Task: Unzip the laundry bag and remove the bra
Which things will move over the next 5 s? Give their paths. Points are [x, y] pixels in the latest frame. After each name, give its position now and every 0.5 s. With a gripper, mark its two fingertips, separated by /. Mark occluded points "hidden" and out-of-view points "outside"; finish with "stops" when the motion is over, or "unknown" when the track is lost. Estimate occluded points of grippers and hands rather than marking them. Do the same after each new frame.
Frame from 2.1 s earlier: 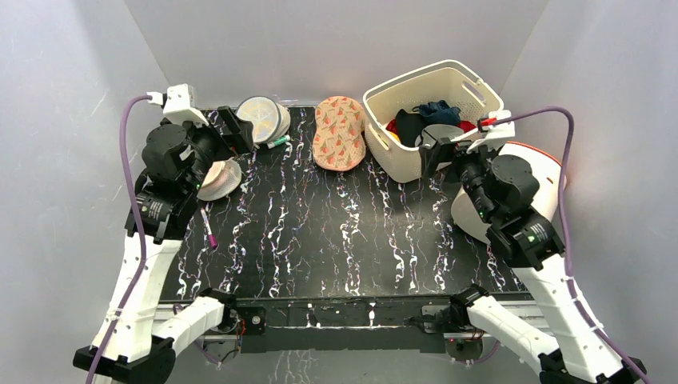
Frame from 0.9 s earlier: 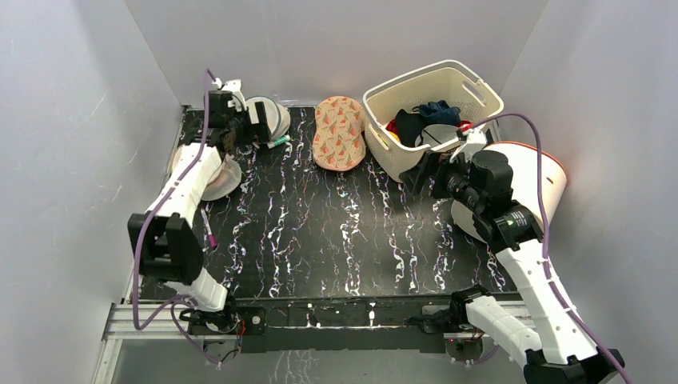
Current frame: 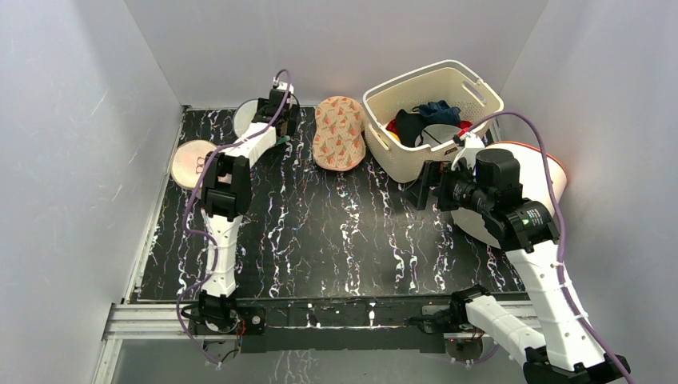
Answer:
white mesh laundry bag: [261, 120] [254, 107] [249, 99] [276, 169] [300, 211] [305, 220] [306, 213] [315, 209] [325, 200] stops
small green and white tube: [279, 141] [278, 139] [275, 137] hidden [270, 127] [267, 122] [264, 115] [261, 108] stops
robot's left gripper: [263, 124]/[282, 127] [259, 108]/[261, 108] [240, 89]/[240, 89] [268, 164]/[268, 164] [299, 197]/[318, 208] [296, 204]/[319, 227] [301, 216]/[312, 241] [327, 191]/[328, 192] [322, 183]/[347, 195] [310, 208]/[322, 228] [323, 215]/[324, 219]
robot's right gripper: [403, 193]/[430, 191] [403, 193]/[431, 192] [400, 194]/[427, 192] [392, 194]/[418, 192] [393, 198]/[418, 196] [393, 202]/[419, 201] [393, 203]/[418, 201] [392, 203]/[417, 201] [388, 210]/[412, 208] [382, 213]/[403, 209] [360, 228]/[374, 219]

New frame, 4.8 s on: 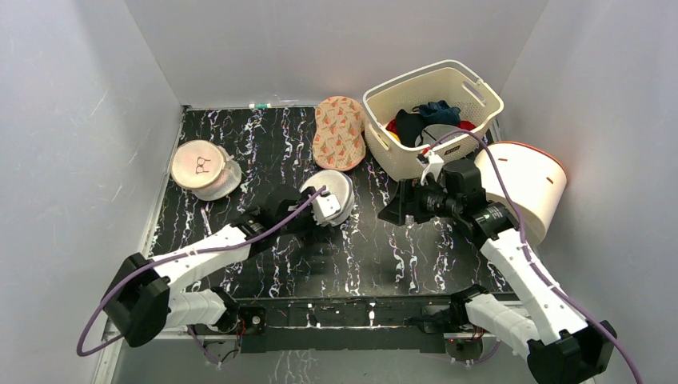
white mesh laundry bag: [327, 198] [328, 200] [332, 204] [333, 205] [334, 206] [335, 208] [337, 210] [331, 222] [329, 230] [332, 236] [327, 241]
robot's left gripper: [317, 210]/[326, 230] [324, 213]/[325, 214] [327, 212]/[327, 212] [327, 213]/[328, 213] [328, 214]/[328, 215] [328, 212]/[329, 213] [326, 210]/[328, 213] [332, 205]/[346, 216] [333, 217]/[336, 219] [328, 218]/[328, 218] [323, 220]/[333, 230]
robot's right gripper: [379, 215]/[397, 210] [341, 236]/[353, 221] [335, 221]/[342, 210] [335, 214]/[339, 208] [334, 214]/[336, 211] [345, 202]/[345, 202] [357, 192]/[357, 192] [343, 212]/[343, 212] [341, 215]/[341, 215] [357, 206]/[357, 206] [349, 218]/[349, 218]

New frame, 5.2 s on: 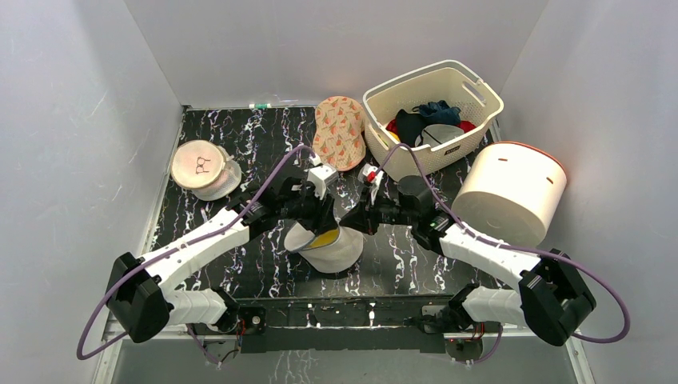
yellow bra: [323, 239] [321, 235] [329, 237] [324, 238] [323, 241] [317, 239] [320, 243] [320, 245] [320, 248] stops
robot's left gripper: [329, 219]/[336, 225] [327, 217]/[327, 217] [321, 207]/[322, 208] [323, 213]/[330, 219] [320, 214]/[320, 214] [317, 215]/[317, 215] [318, 213]/[318, 213] [321, 224]/[321, 224] [319, 231]/[319, 231] stops
robot's right gripper: [339, 222]/[339, 222] [345, 212]/[345, 212] [355, 211]/[355, 211] [343, 220]/[343, 220] [348, 213]/[348, 213] [351, 216]/[351, 216] [352, 216]/[355, 207] [340, 227]/[340, 218] [339, 232]/[339, 224] stops

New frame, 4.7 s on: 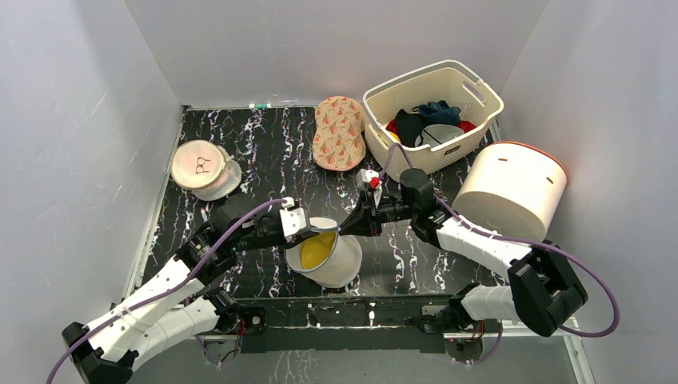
white mesh laundry bag: [324, 252] [323, 253] [325, 256] [326, 257] [325, 244] [319, 232] [312, 231] [306, 238] [304, 243] stops
robot's left gripper: [320, 232]/[320, 232] [318, 234]/[318, 234] [321, 235]/[321, 235] [321, 232]/[321, 232] [320, 200]/[320, 200] [303, 180]/[303, 180] [286, 189]/[286, 189] [263, 206]/[284, 200] [231, 176]/[260, 169] [248, 164]/[275, 158] [240, 152]/[269, 151]
robot's right gripper: [338, 231]/[338, 231] [337, 226]/[337, 226] [330, 226]/[330, 226] [326, 224]/[326, 224] [352, 207]/[366, 192] [346, 206]/[360, 195] [318, 242]/[330, 231] [340, 245]/[354, 236] [304, 238]/[322, 224] stops

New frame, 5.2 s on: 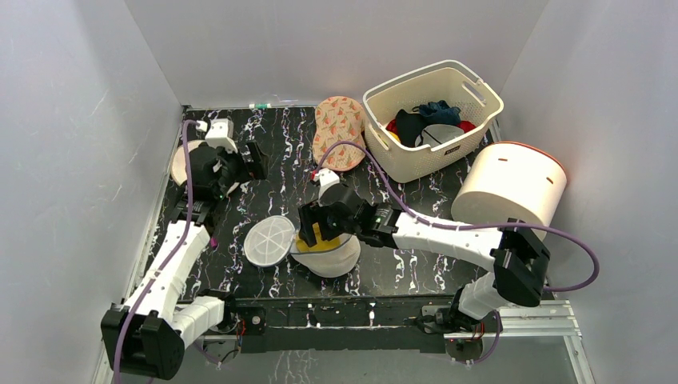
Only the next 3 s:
yellow bra: [319, 239] [319, 240] [315, 234] [315, 209] [344, 163] [393, 116] [407, 116]
robot's right gripper: [300, 235]/[321, 224] [302, 235]/[318, 226] [310, 225]/[310, 225] [313, 184]/[313, 184] [341, 148]/[341, 148] [423, 65]/[423, 65] [392, 92]/[411, 94]

